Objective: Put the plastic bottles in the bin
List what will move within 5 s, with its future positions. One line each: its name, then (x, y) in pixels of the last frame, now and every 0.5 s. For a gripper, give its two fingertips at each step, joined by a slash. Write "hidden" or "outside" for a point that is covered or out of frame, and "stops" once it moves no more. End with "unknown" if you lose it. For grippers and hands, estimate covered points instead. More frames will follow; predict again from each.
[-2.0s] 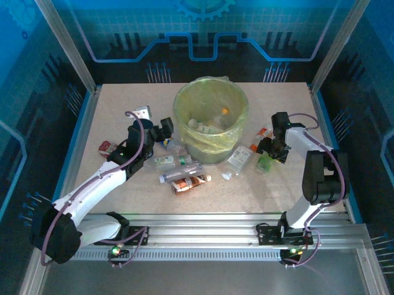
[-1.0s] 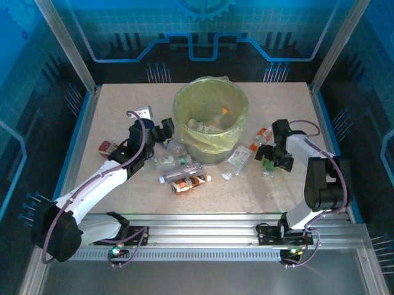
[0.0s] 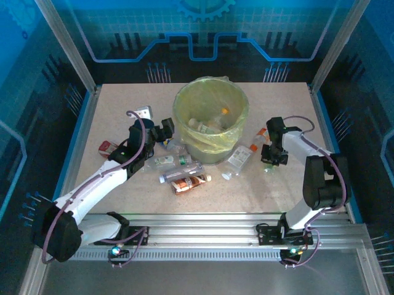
green-label bottle: (270, 156) (268, 133) (253, 94) (223, 87) (216, 108) (211, 126) stops
robot's right gripper: (269, 163)/(270, 163) (264, 140)/(270, 141) (251, 103)/(257, 103) (219, 100)/(225, 98) (215, 110)/(226, 106) (210, 110)/(231, 102) (225, 98)/(250, 92) (264, 113)/(287, 120) (256, 127)/(277, 134) (256, 132)/(276, 140) (253, 134)/(272, 141)

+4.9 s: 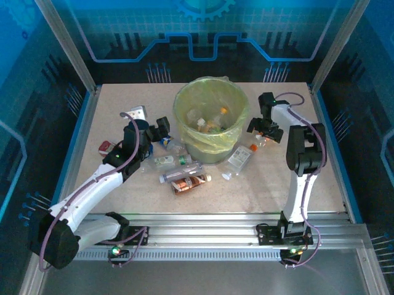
orange-capped bottle with orange label: (263, 136) (263, 136) (266, 135) (272, 125) (266, 108) (244, 90) (222, 94) (223, 104) (224, 112) (225, 120) (225, 120)
robot's right gripper: (254, 133)/(272, 140) (257, 135)/(273, 140) (261, 135)/(271, 138) (268, 126)/(279, 128) (261, 105)/(274, 106) (239, 89)/(251, 86) (216, 95)/(226, 91) (215, 105)/(229, 99) (214, 106)/(233, 98) (215, 101)/(239, 92) (237, 104)/(264, 100)

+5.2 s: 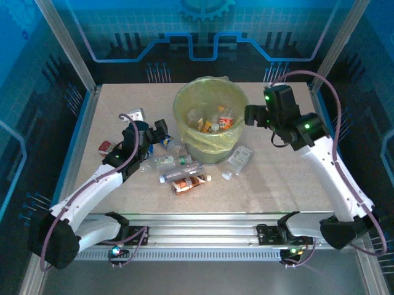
red and gold bottle: (118, 154) (118, 154) (118, 154) (118, 154) (117, 154) (116, 152) (109, 123) (134, 90) (187, 78) (215, 97) (218, 111)
robot's left gripper: (137, 128)/(159, 122) (121, 137)/(142, 127) (100, 156)/(115, 139) (103, 162)/(115, 145) (106, 160)/(118, 144) (107, 154)/(114, 143) (90, 124)/(99, 113) (114, 77)/(127, 71) (184, 58)/(199, 60) (213, 80)/(227, 85) (209, 96)/(225, 103)
robot's right gripper: (252, 112)/(279, 112) (271, 138)/(294, 148) (266, 144)/(289, 153) (270, 143)/(293, 152) (272, 141)/(296, 149) (271, 141)/(295, 150) (270, 139)/(293, 148) (270, 140)/(293, 150) (272, 142)/(294, 153) stops

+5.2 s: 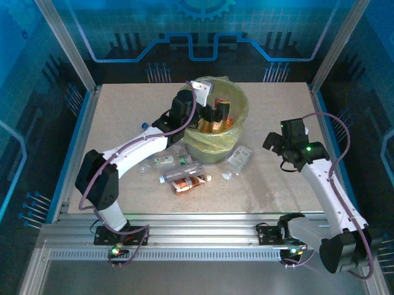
clear square bottle with white label: (238, 162) (238, 162) (238, 162) (238, 162) (238, 162) (241, 162) (247, 163) (253, 165) (254, 165) (255, 164) (256, 150)
robot's left gripper: (207, 95)/(227, 103) (201, 93)/(222, 100) (177, 90)/(202, 94) (144, 104)/(169, 101) (136, 107)/(160, 101) (135, 107)/(159, 100) (135, 107)/(159, 100) stops
robot's right gripper: (271, 142)/(293, 154) (270, 143)/(291, 155) (255, 151)/(275, 163) (240, 151)/(259, 162) (237, 155)/(256, 166) (241, 158)/(259, 169) (257, 160)/(275, 171) (249, 158)/(270, 162) (245, 162)/(266, 164) (244, 162)/(264, 164) (249, 158)/(266, 160)

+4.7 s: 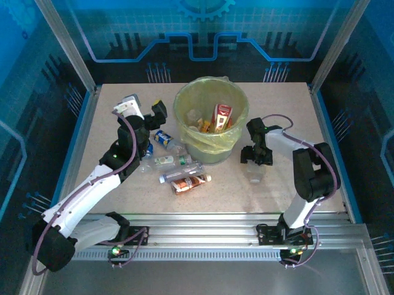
clear square bottle with white label: (255, 164) (257, 137) (259, 110) (227, 93) (211, 95) (207, 102) (204, 108) (204, 112) stops
robot's left gripper: (133, 109)/(156, 101) (132, 109)/(156, 102) (132, 111)/(156, 104) (132, 111)/(156, 104) (132, 112)/(156, 105) (132, 112)/(156, 105) (132, 112)/(156, 105) (132, 112)/(156, 105) (131, 118)/(154, 111) (132, 140)/(154, 134) (132, 151)/(153, 146)
robot's right gripper: (246, 162)/(262, 163) (256, 145)/(273, 147) (257, 108)/(277, 111) (217, 90)/(236, 88) (201, 95)/(220, 94) (196, 101)/(214, 101) (194, 104)/(215, 104) (196, 100)/(221, 99) (204, 95)/(229, 92) (223, 105)/(250, 103) (235, 107)/(262, 109)

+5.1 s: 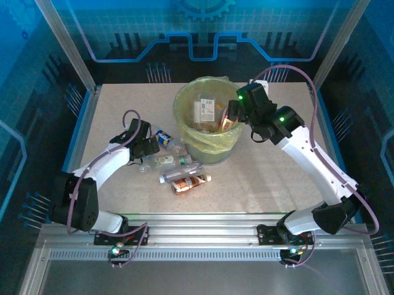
blue-label bottle with white cap: (145, 154) (140, 154) (137, 156) (140, 138) (142, 120) (150, 105) (179, 103) (208, 102) (215, 109) (212, 117) (212, 119)
robot's left gripper: (132, 153)/(152, 147) (131, 158)/(148, 151) (131, 162)/(144, 154) (130, 156)/(140, 149) (123, 130)/(133, 123) (148, 100)/(160, 98) (193, 85)/(205, 89) (202, 99)/(214, 104) (206, 106)/(224, 112) (207, 104)/(226, 109) (181, 99)/(205, 103)
robot's right gripper: (236, 107)/(263, 109) (237, 107)/(264, 109) (237, 107)/(263, 109) (237, 107)/(264, 109) (237, 109)/(264, 112) (242, 110)/(269, 114) (247, 111)/(274, 117) (249, 112)/(276, 118) (252, 111)/(278, 119) stops

